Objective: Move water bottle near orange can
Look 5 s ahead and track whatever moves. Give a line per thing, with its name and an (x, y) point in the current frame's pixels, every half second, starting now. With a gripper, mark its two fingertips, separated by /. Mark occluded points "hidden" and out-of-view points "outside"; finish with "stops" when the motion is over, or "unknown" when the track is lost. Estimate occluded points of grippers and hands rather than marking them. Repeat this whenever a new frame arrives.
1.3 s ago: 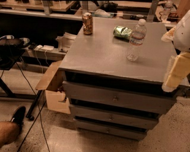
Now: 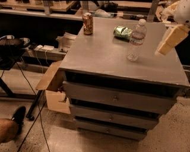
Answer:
clear plastic water bottle: (136, 41) (136, 41) (136, 41) (136, 41) (136, 41) (135, 40) (133, 41) (127, 34) (120, 23) (111, 20) (102, 18)
robot gripper with yellow fingers: (158, 54)/(164, 13) (150, 43)/(162, 6) (141, 39)/(157, 6) (132, 41)/(149, 13) (129, 41)/(140, 21) (129, 37)/(136, 26) (128, 37)/(132, 29) (122, 30)/(127, 22) (115, 19)/(120, 11) (105, 16)/(110, 9) (95, 13)/(101, 7)

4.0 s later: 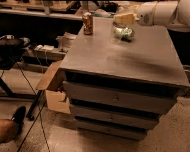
clear plastic water bottle: (120, 23) (111, 20) (102, 18) (94, 17) (90, 20) (92, 22) stops
robot gripper with yellow fingers: (115, 19)/(120, 11) (105, 16)/(110, 9) (95, 13)/(101, 7) (87, 11)/(93, 6) (83, 14)/(89, 9) (84, 18)/(90, 11) (84, 19)/(91, 12) (83, 22)/(92, 9) (80, 25)/(96, 6) (86, 24)/(100, 4) (95, 18)/(108, 1)

